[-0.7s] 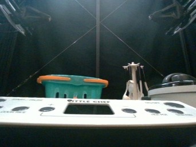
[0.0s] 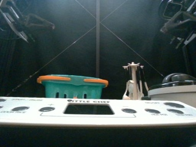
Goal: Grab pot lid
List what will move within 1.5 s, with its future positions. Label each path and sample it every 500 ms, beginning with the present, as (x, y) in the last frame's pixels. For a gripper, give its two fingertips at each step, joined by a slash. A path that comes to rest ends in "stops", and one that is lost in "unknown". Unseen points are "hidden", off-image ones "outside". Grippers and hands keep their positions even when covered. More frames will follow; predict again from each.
left gripper: (54, 27)/(53, 28) (55, 29)/(55, 31) (56, 31)/(55, 33) (55, 32)/(55, 34)
right gripper: (162, 31)/(164, 31) (172, 55)/(176, 56) (173, 75)/(192, 77) (169, 82)/(188, 82)

